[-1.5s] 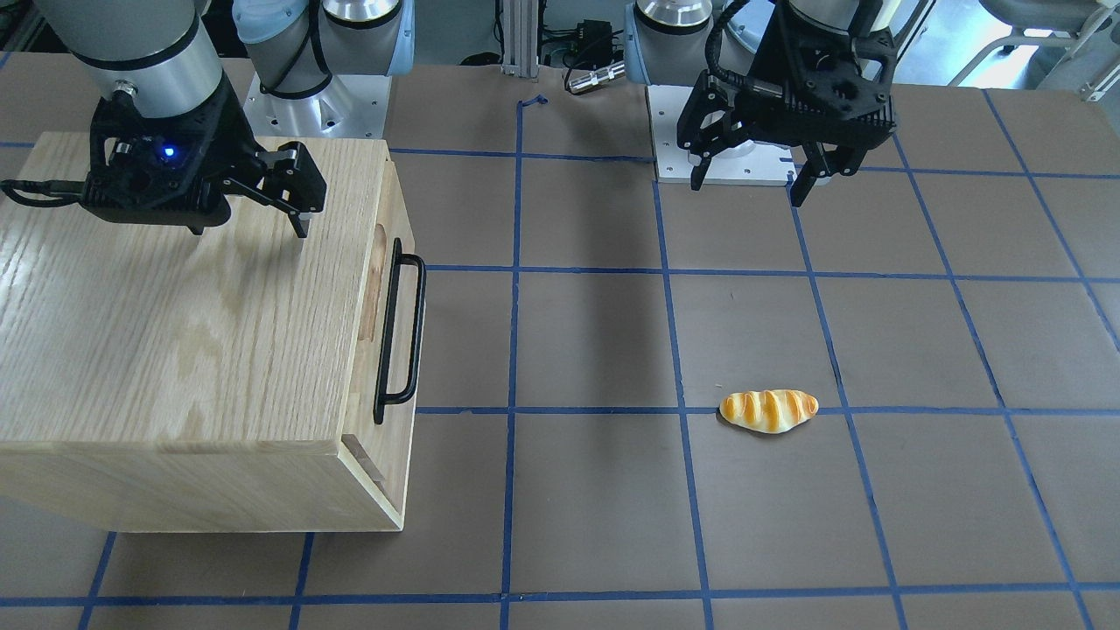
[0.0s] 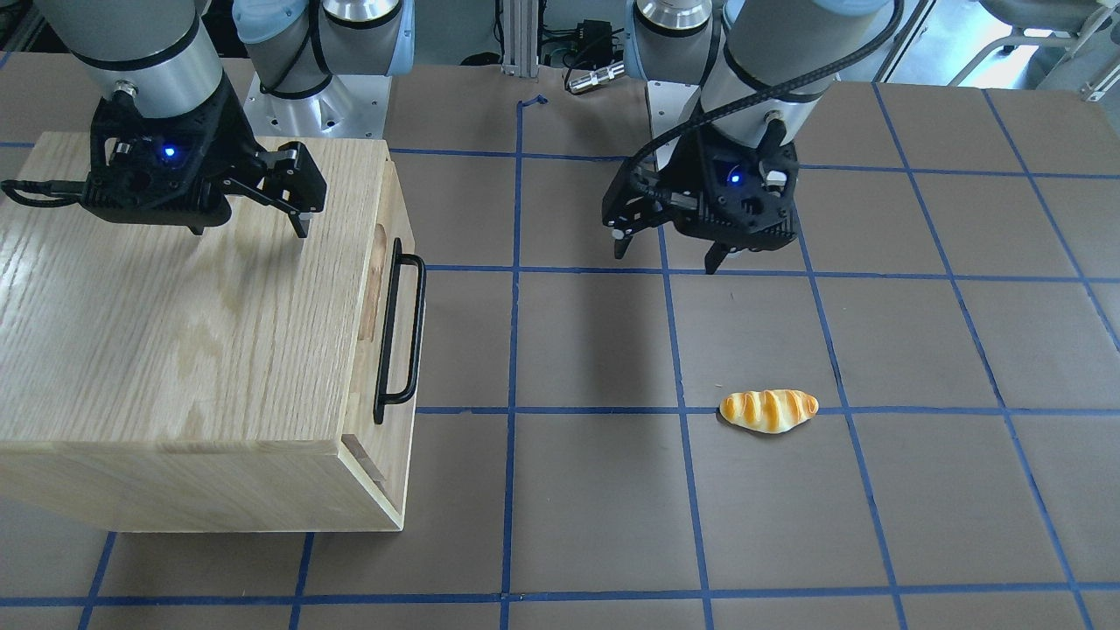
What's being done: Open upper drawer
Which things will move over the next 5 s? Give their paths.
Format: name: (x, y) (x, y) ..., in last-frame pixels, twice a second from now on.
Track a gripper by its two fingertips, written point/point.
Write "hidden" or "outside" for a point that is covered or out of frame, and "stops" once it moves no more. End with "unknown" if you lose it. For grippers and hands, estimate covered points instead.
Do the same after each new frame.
wooden upper drawer with black handle: (255, 322) (255, 322) (255, 322) (255, 322) (260, 322) (265, 322) (274, 322) (309, 322) (352, 322) (388, 322) (392, 322)
robot's left gripper: (706, 262)/(621, 251) (576, 311)/(496, 303) (514, 332)/(436, 327) (493, 332)/(415, 327) (488, 338)/(411, 333) (487, 341)/(412, 335) (509, 347)/(432, 337) (537, 353)/(460, 342) (585, 352)/(509, 341) (633, 328)/(557, 317) (673, 317)/(595, 308)

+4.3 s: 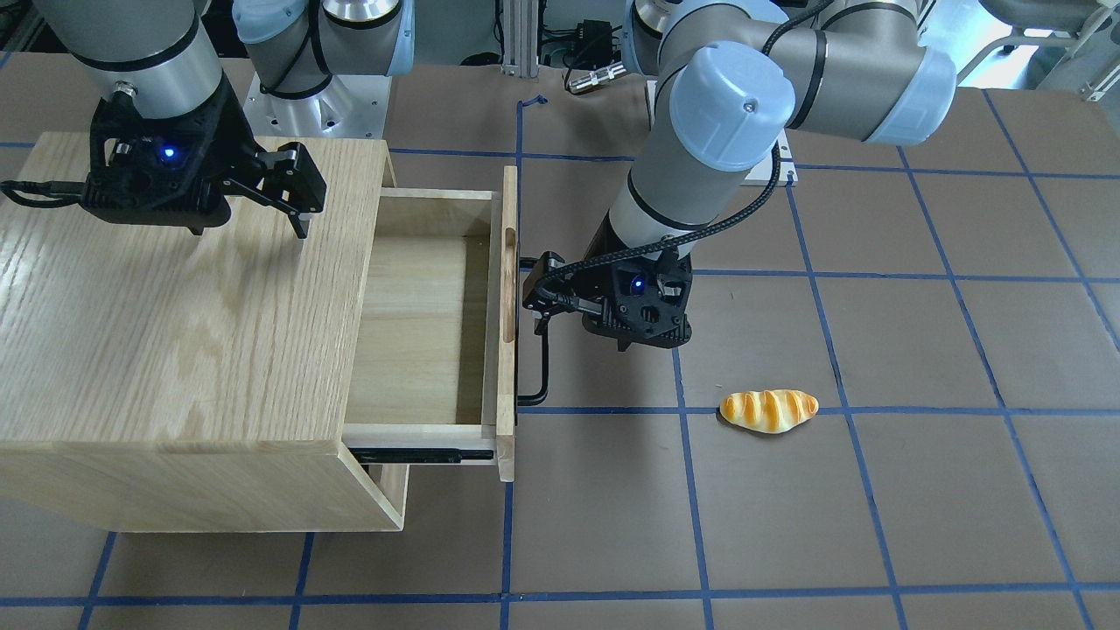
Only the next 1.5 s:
robot's left gripper: (618, 335)/(543, 324) (651, 324)/(574, 314) (760, 271)/(676, 266) (813, 206)/(721, 203)

